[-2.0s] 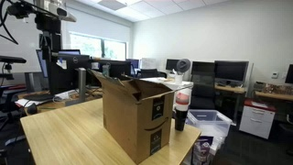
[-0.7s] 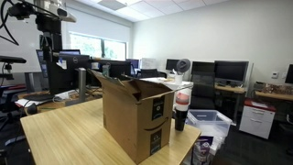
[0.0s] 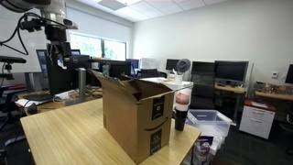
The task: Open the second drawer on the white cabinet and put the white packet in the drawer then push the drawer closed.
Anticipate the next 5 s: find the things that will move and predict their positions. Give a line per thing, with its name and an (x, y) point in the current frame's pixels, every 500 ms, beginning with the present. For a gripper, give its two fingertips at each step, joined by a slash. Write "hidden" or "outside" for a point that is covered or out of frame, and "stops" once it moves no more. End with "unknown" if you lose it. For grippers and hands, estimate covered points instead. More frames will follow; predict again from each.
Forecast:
gripper: (66, 67)/(56, 67) (76, 73)/(67, 74) (83, 73)/(74, 74) (87, 76)/(79, 77) (87, 75)/(79, 76) (89, 81)/(81, 82) (96, 86)/(89, 86) (103, 89)/(96, 89) (106, 92)/(100, 90) (107, 94)/(101, 92) (107, 97)/(100, 95)

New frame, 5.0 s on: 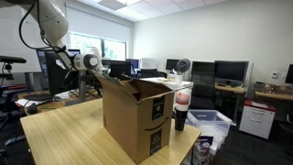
white drawer: hidden hidden hidden hidden hidden hidden hidden hidden (108, 101) (105, 102) (101, 103)
gripper: (107, 97)/(100, 95) (107, 100)/(100, 98) (109, 101)/(102, 99) (111, 102)/(105, 100) (111, 103)/(107, 102) (109, 102)/(107, 102) (108, 102)/(107, 102) (105, 104)/(104, 103) (100, 105)/(99, 105) (94, 107)/(93, 107) (90, 109)/(89, 108)

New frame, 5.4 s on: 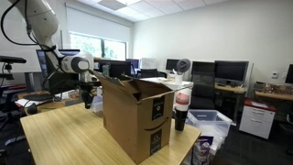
gripper: (88, 109)/(87, 108) (86, 109)/(85, 109) (85, 109)/(84, 109) (85, 109)/(82, 107) (89, 96)/(83, 94) (95, 84)/(89, 83) (96, 81)/(94, 81) (92, 83)/(94, 83) (95, 82)/(100, 80) (99, 85)/(106, 82) (100, 88)/(109, 84)

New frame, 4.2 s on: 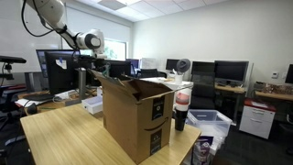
gripper: (97, 83)/(103, 80) (100, 86)/(108, 83) (100, 88)/(109, 85) (99, 89)/(109, 86) (99, 90)/(109, 87) (101, 91)/(107, 89) (100, 90)/(105, 89) (100, 88)/(104, 87) (97, 90)/(102, 89) (94, 93)/(99, 92) (90, 96)/(95, 95)

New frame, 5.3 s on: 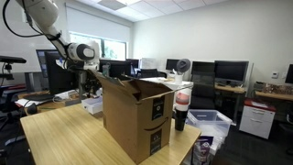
white packet: (92, 98) (91, 100) (91, 101) (90, 101) (90, 101) (90, 101) (92, 102) (92, 102) (93, 102) (94, 104) hidden

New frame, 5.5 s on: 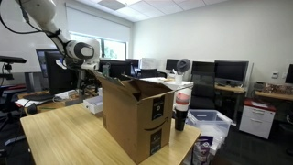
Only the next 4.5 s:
white drawer: (97, 104) (97, 104) (97, 104) (97, 104) (97, 104) (97, 104) (99, 103) (101, 103) (102, 102) (103, 102)
gripper: (83, 95)/(96, 93) (80, 97)/(92, 95) (81, 97)/(87, 96) (83, 100)/(83, 100) (84, 102)/(84, 102) (85, 104)/(85, 103) (87, 104)/(87, 103) (91, 102)/(91, 102) (93, 100)/(93, 100) (95, 96)/(95, 96)

